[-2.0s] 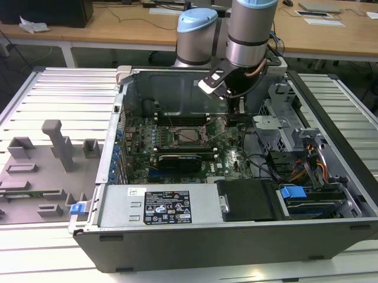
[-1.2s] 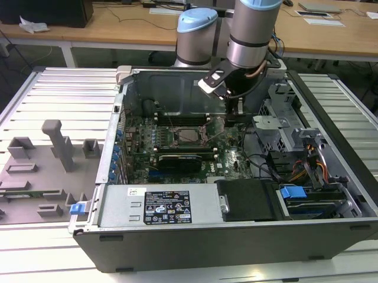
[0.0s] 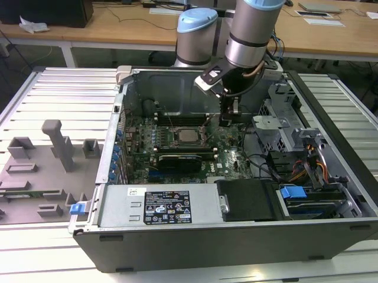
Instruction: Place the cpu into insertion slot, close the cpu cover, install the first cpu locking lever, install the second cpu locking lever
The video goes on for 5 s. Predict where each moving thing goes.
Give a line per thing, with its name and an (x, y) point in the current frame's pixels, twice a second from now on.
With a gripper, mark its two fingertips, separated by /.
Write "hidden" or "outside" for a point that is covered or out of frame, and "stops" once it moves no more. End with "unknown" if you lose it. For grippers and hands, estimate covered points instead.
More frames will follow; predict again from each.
metal CPU locking lever: (212, 135) (209, 134) (207, 134) (205, 134) (203, 135) (200, 136) stops
gripper: (222, 125)/(222, 125) (217, 124)/(217, 124) (212, 123)/(212, 123) (207, 123)/(207, 122) (206, 123)/(206, 123) (197, 125)/(197, 125) (194, 131)/(194, 131) stops

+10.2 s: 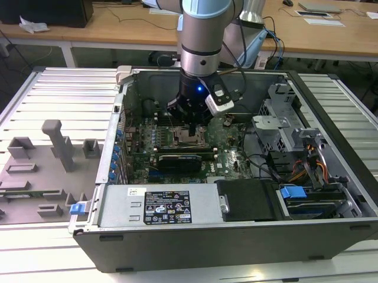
metal CPU locking lever: (197, 137) (197, 137) (197, 137) (197, 138) (196, 139) (194, 139) (192, 141) stops
gripper: (192, 135)/(192, 135) (193, 134)/(193, 134) (194, 135)/(194, 135) (192, 136)/(192, 136) (190, 136)/(189, 136) (186, 136)/(186, 136) (183, 136)/(183, 136) (180, 137)/(180, 137) stops

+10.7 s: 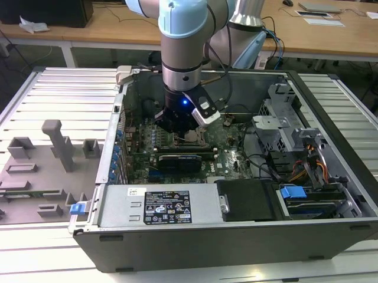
gripper: (182, 141)/(181, 141) (182, 141)/(181, 141) (182, 140)/(182, 140) (182, 137)/(182, 137) (182, 137)/(181, 137) (180, 136)/(180, 136) (179, 134)/(179, 134) (178, 135)/(178, 135) (180, 136)/(179, 136) (180, 134)/(180, 135) (182, 133)/(182, 133)

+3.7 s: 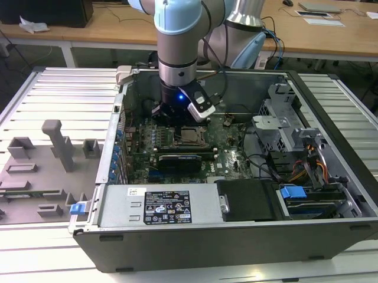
gripper: (178, 136)/(178, 136) (180, 136)/(180, 136) (180, 133)/(180, 133) (184, 133)/(183, 133) (188, 134)/(188, 134) (189, 134)/(189, 134) (189, 130)/(189, 130) (189, 129)/(189, 129) stops

